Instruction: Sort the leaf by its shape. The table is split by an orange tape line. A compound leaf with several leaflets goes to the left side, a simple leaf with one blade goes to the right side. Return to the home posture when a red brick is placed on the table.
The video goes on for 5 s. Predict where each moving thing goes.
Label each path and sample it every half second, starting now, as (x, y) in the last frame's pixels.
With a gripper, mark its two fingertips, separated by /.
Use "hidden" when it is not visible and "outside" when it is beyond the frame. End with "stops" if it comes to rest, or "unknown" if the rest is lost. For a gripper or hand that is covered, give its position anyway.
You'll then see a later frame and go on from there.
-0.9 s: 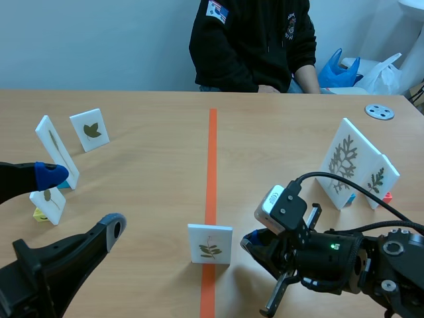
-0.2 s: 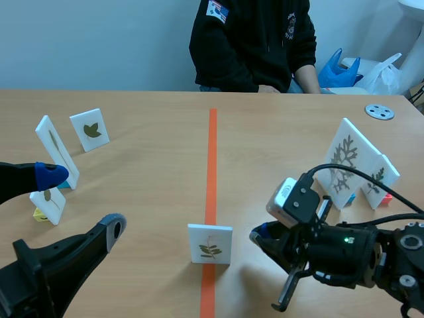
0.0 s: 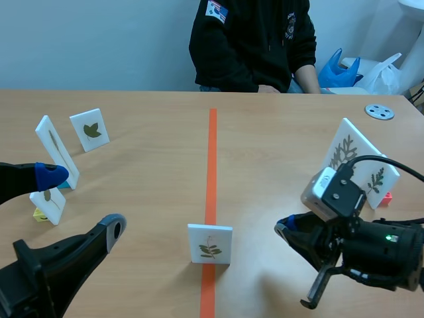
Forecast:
small white tile with a reddish-stemmed leaflet sprig: (210, 244) (210, 244) (210, 244) (210, 244) (210, 244) (210, 244) (212, 240) (217, 225) (279, 190) (338, 182) (350, 206)
robot's right gripper: (281, 226)/(281, 226) (346, 227)/(346, 227) outside (370, 215)/(420, 181) (269, 248)/(303, 205) (199, 266)/(233, 220) (191, 269)/(210, 240) (204, 250)/(206, 247) (264, 185)/(266, 183) (340, 178)/(343, 177) (348, 205)/(351, 205)

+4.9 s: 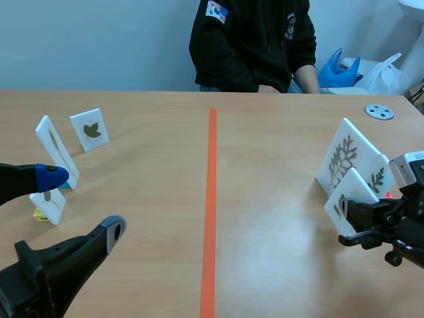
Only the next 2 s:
small white tile with a reddish-stemmed leaflet sprig: (352, 203) (346, 214) stops
robot's right gripper: (347, 202)/(349, 202) (342, 211)/(355, 209) (325, 210)/(368, 204) (359, 209)/(418, 192) (339, 212)/(400, 180)

